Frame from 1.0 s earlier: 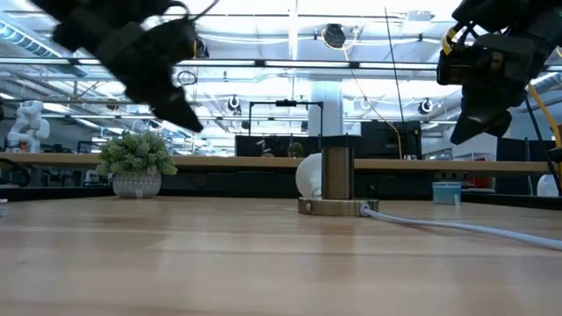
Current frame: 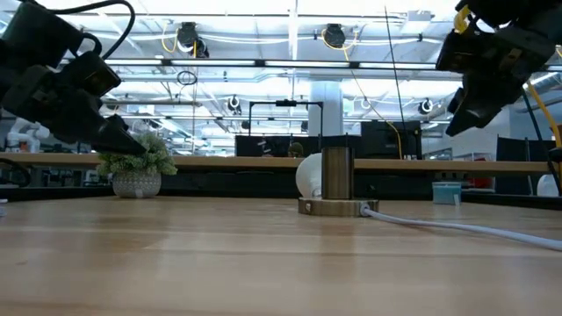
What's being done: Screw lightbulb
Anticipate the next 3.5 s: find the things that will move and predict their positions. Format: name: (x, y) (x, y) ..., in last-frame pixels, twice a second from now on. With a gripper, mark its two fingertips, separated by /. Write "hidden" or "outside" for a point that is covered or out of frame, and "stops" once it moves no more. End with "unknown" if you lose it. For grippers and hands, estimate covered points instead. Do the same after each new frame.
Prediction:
robot's right gripper: (450, 133)/(450, 133) (457, 92)/(457, 92) (454, 90)/(454, 90) (455, 70)/(455, 70) (470, 64)/(470, 64) stops

